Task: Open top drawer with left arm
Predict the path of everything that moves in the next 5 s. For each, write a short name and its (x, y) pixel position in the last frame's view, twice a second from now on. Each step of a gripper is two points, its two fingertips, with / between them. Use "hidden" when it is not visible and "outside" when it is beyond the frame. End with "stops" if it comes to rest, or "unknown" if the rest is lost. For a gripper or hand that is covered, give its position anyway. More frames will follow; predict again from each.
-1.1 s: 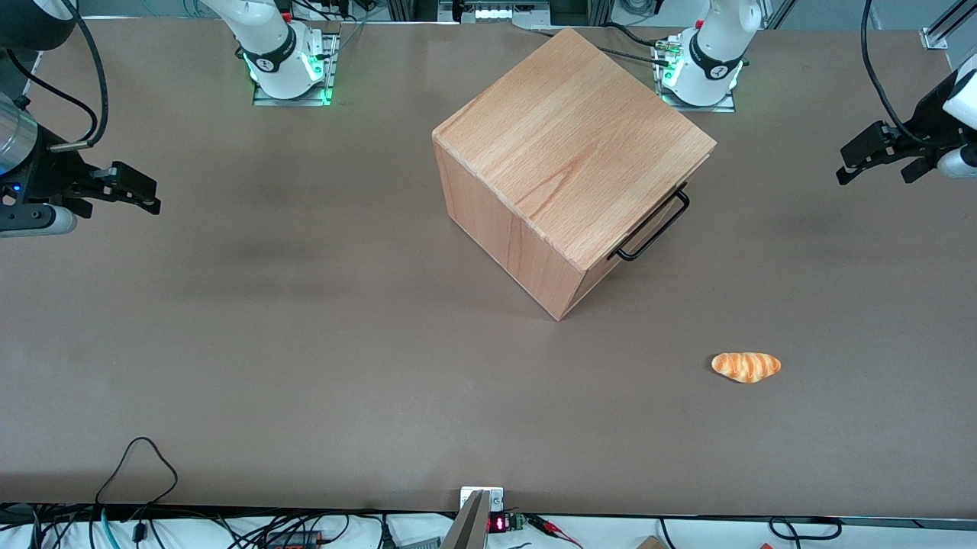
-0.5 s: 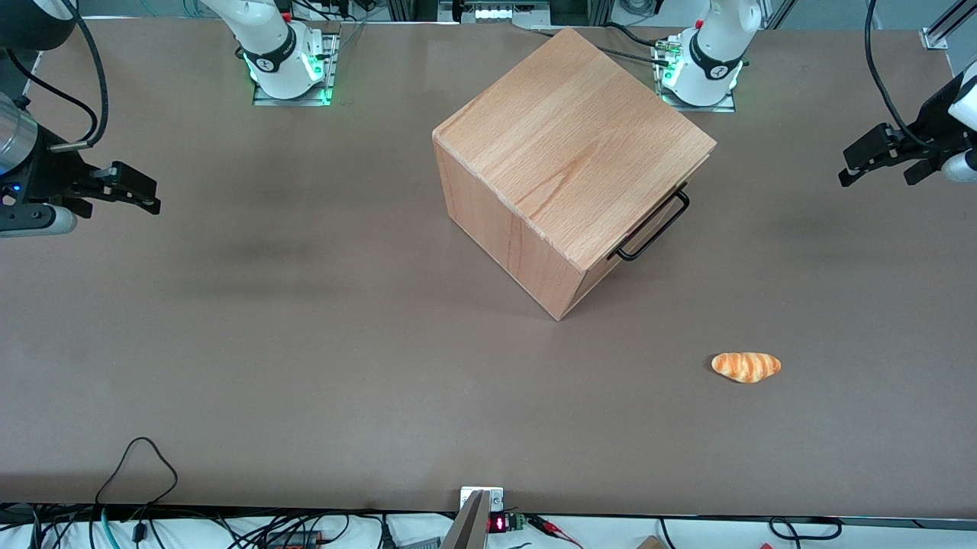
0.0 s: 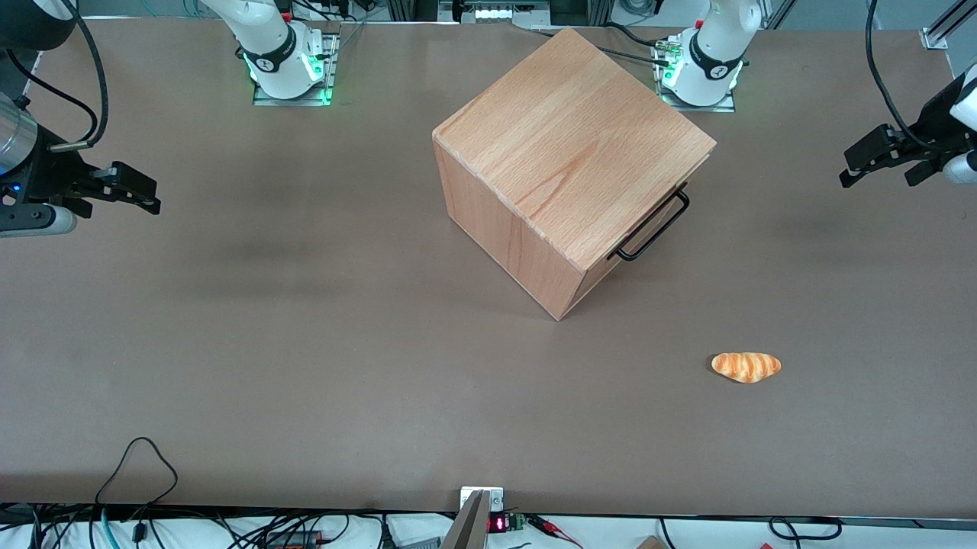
wooden top drawer with black handle: (582, 178) (582, 178) (582, 178) (582, 178) (582, 178) (582, 178) (582, 178) (584, 181) (613, 207) (651, 239) (673, 259)
gripper: (846, 181)/(906, 180) (825, 191)/(884, 194) (735, 203)/(786, 216) (689, 209)/(733, 230) (675, 214)/(716, 242) (660, 223)/(699, 251) (655, 229)/(693, 257) (652, 234)/(688, 262) (686, 257)/(726, 281) (735, 280)/(777, 301) (758, 299)/(803, 319)

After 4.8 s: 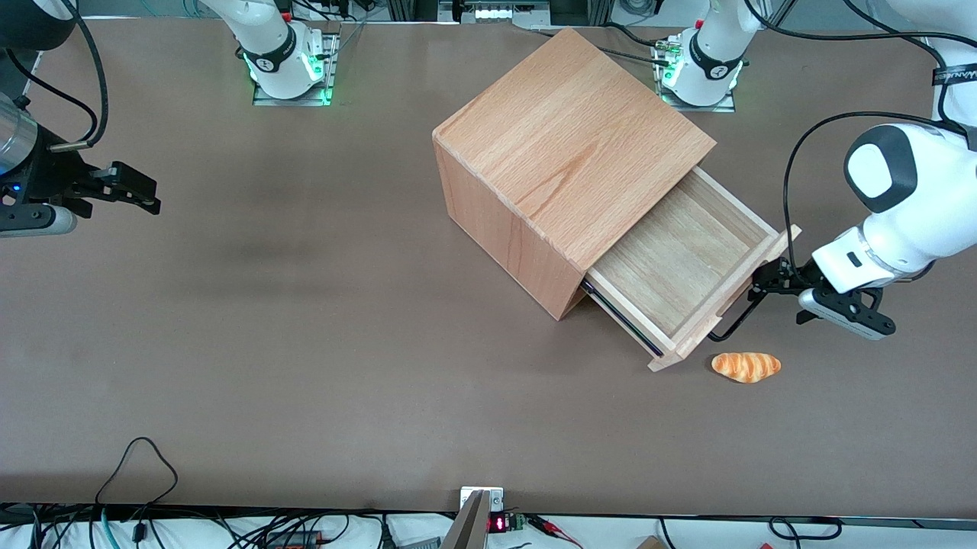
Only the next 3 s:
gripper: (754, 296)/(799, 317) (766, 305)/(813, 324) (802, 298)/(857, 317) (845, 224)/(903, 239) (870, 173)/(933, 174) stops

